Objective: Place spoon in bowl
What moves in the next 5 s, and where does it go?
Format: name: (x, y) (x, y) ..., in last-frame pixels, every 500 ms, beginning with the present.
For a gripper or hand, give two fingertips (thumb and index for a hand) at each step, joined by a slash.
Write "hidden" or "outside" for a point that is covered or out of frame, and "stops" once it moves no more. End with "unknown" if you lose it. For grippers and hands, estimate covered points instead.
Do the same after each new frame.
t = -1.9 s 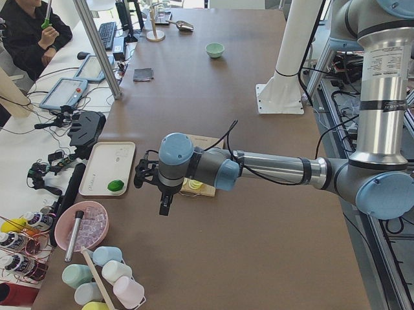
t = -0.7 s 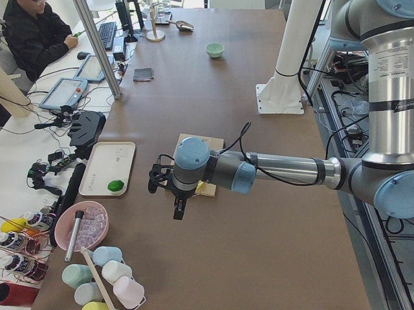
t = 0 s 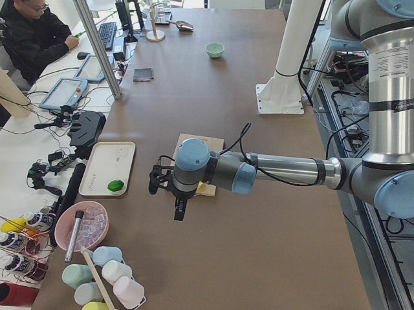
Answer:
green bowl: (215, 50) (215, 50) (215, 50) (215, 50) (215, 50) (214, 50) (214, 49) (213, 49) (211, 54) (209, 64) (206, 73)
robot's left gripper: (178, 216)/(182, 192) (178, 215)/(182, 192) (173, 207)/(177, 184) (167, 182)/(174, 162) (169, 166)/(177, 149) (171, 165)/(178, 148) (173, 165)/(180, 147) (173, 165)/(180, 148) (171, 159)/(178, 143) (177, 142)/(183, 128) (178, 146)/(185, 133)
robot's right gripper: (205, 7)/(206, 3) (205, 7)/(206, 3) (204, 7)/(205, 2) (202, 18)/(201, 14) (207, 33)/(204, 29) (209, 44)/(207, 39) (210, 47)/(208, 44) (210, 47)/(209, 47) (209, 47)/(209, 46) (204, 57)/(204, 57) (204, 69)/(204, 69)

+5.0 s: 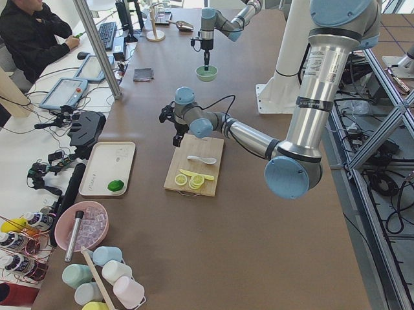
green bowl: (206, 73) (203, 79) (200, 85) (198, 91) stops
white spoon: (203, 160) (203, 160) (203, 160) (203, 160) (203, 160) (203, 160) (203, 160) (203, 160) (203, 160) (203, 155) (201, 134)
robot's left gripper: (178, 146)/(185, 133) (176, 154)/(184, 141) (176, 156)/(184, 143) (177, 158)/(184, 145) (180, 163)/(187, 149) (187, 164)/(192, 150) (192, 166)/(197, 153) (195, 165)/(199, 154) (196, 161)/(197, 158) (196, 157)/(197, 154) (190, 131)/(191, 129)
robot's right gripper: (204, 69)/(204, 68) (202, 78)/(202, 78) (198, 83)/(198, 83) (195, 85)/(195, 85) (196, 87)/(196, 83) (193, 81)/(193, 76) (191, 78)/(191, 73) (191, 78)/(191, 73) (190, 71)/(190, 66) (187, 43)/(187, 39) (191, 24)/(191, 19)

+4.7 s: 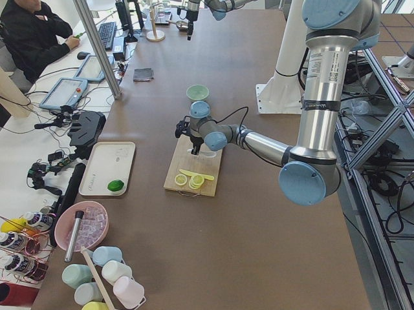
white spoon: (203, 153) (199, 121) (197, 99) (196, 96) (196, 93) (194, 94) stops
hand on the left: (35, 15)/(38, 18) (35, 15)/(38, 18) (35, 15)/(38, 18) (35, 15)/(38, 18) (35, 15)/(38, 18) (34, 14)/(34, 16) (33, 13)/(31, 14) (33, 13)/(31, 10) (32, 12)/(32, 7) stops
robot's left gripper: (195, 149)/(196, 147) (188, 118)/(188, 116) (191, 97)/(192, 95) (185, 92)/(185, 90) (190, 92)/(190, 90) (190, 92)/(191, 81) (175, 94)/(180, 83) (147, 135)/(157, 122) (131, 187)/(141, 166) (151, 219)/(160, 197) (162, 219)/(170, 196)
robot's right gripper: (188, 34)/(187, 29) (195, 19)/(195, 13) (201, 10)/(202, 5) (204, 8)/(205, 3) (204, 8)/(206, 3) (205, 7)/(206, 3) (207, 5)/(209, 0) (209, 4)/outside stops

